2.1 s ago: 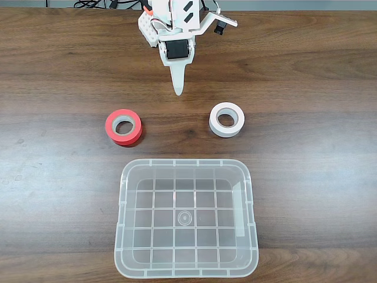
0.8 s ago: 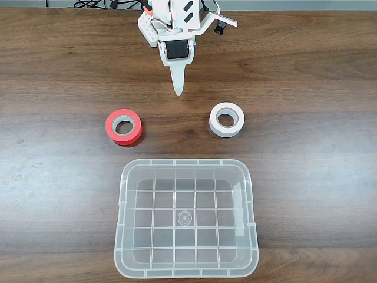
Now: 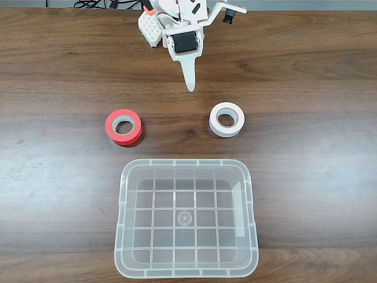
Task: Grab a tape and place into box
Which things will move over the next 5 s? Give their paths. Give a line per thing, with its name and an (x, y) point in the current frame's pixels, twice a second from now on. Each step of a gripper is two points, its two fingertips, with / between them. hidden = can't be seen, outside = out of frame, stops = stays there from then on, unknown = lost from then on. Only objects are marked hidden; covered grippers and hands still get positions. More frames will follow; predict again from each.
white tape roll: (227, 120) (227, 120) (227, 120) (227, 120) (227, 120) (227, 120) (226, 119) (224, 119) (235, 107) (220, 140) (198, 198)
gripper: (190, 92)/(190, 92) (193, 86)/(193, 86) (196, 83)/(196, 84) (206, 96)/(206, 97) (213, 104)/(215, 106) (213, 107)/(224, 117) (213, 109)/(223, 118) (213, 109)/(216, 111) (221, 97)/(224, 100) (206, 107)/(209, 109) (189, 177)/(192, 181)

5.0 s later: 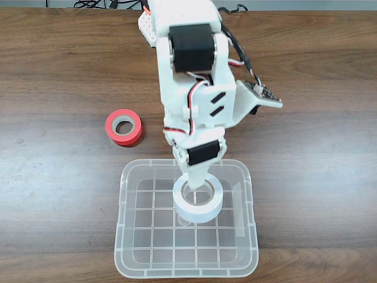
white tape roll: (198, 198) (195, 211) (180, 212) stops
gripper: (189, 177)/(192, 181) (188, 193)/(190, 197) (187, 194)/(192, 202) (185, 180)/(186, 181) (199, 102)/(199, 102) (187, 41)/(187, 41) (183, 63)/(184, 63) (179, 91)/(179, 91) (172, 98)/(172, 98) stops

